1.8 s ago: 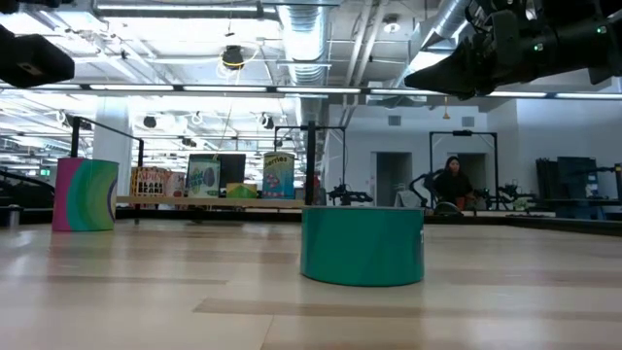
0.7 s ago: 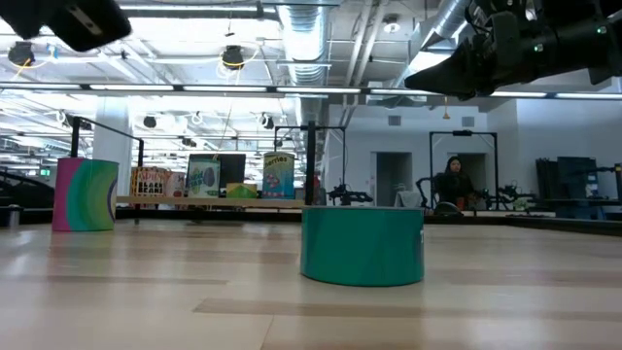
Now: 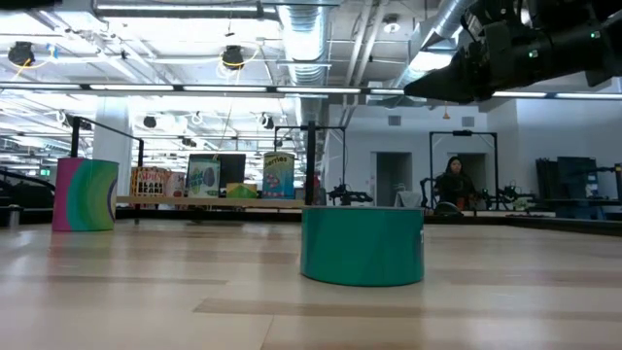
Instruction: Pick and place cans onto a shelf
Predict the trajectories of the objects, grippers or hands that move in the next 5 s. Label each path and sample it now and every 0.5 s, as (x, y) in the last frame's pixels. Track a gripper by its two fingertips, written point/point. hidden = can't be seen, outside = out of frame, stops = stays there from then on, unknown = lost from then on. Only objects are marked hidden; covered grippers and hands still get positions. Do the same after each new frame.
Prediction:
blue and yellow cherries can: hidden hidden hidden hidden (21, 146) (140, 144) (259, 143) (268, 156) (277, 165) stops
robot's left gripper: outside outside outside outside outside (180, 102)/(180, 102) (254, 113)/(254, 113) (266, 127)/(266, 127) (276, 135)/(276, 135) (276, 143)/(276, 143) (278, 142)/(279, 142)

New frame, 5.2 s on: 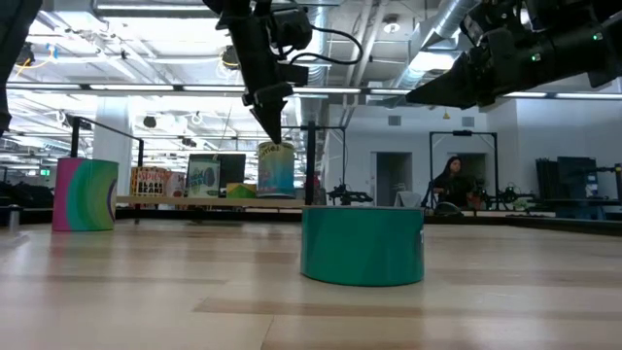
pink and green swirl can: (86, 194) (86, 194) (86, 194) (86, 194) (86, 194) (100, 186) (153, 153) (181, 146) (186, 160) (191, 173) (191, 175)
robot's left gripper: (277, 142)/(278, 143) (273, 139)/(274, 140) (212, 76)/(212, 76) (108, 112)/(107, 111) (97, 154)/(93, 156) (101, 170)/(100, 170) (177, 113)/(177, 113) (193, 132)/(193, 132) (196, 155)/(196, 155) (200, 155)/(201, 155) (203, 153)/(206, 153)

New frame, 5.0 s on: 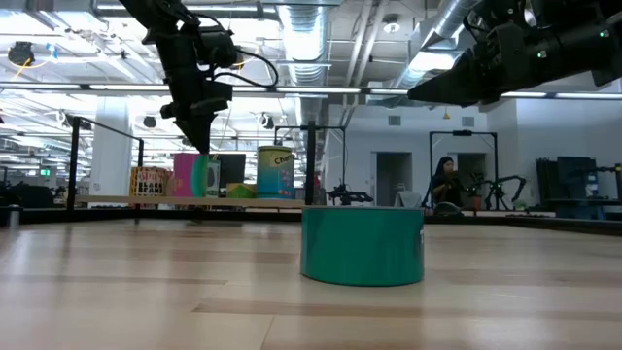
short teal can: (362, 245) (362, 245) (362, 245) (362, 245) (362, 245) (351, 234) (301, 178) (253, 128) (244, 144) (236, 160) (232, 180)
robot's left gripper: (203, 153)/(206, 153) (220, 114)/(221, 114) (251, 16)/(251, 16) (306, 83)/(305, 83) (338, 165)/(320, 167) (337, 206)/(317, 214) (331, 215)/(329, 216) (258, 118)/(258, 118) (241, 163)/(241, 163) (238, 165)/(238, 165) (241, 174)/(242, 174)
robot's right gripper: (410, 95)/(409, 95) (410, 95)/(409, 96) (411, 100)/(411, 101) (410, 101)/(410, 101) (411, 105)/(411, 105) stops

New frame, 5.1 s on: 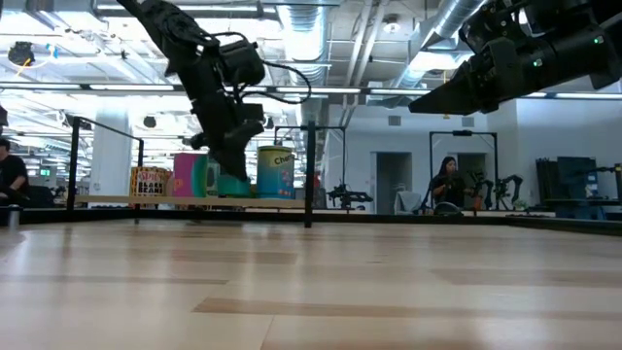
robot's left gripper: (243, 180)/(243, 180) (244, 184)/(245, 184) (241, 183)/(244, 184) (246, 171)/(249, 172) (234, 163)/(234, 163) (224, 183)/(224, 183) (194, 131)/(194, 131) (159, 95)/(159, 95) (154, 94)/(154, 94) (165, 82)/(165, 82) (168, 90)/(168, 90)
robot's right gripper: (410, 108)/(410, 108) (410, 108)/(410, 108) (410, 108)/(410, 108) (410, 108)/(410, 108) (410, 108)/(410, 108) (410, 108)/(410, 109) (413, 113)/(413, 113) (447, 106)/(447, 106) (480, 90)/(480, 90) (477, 99)/(477, 99) (476, 107)/(476, 107)

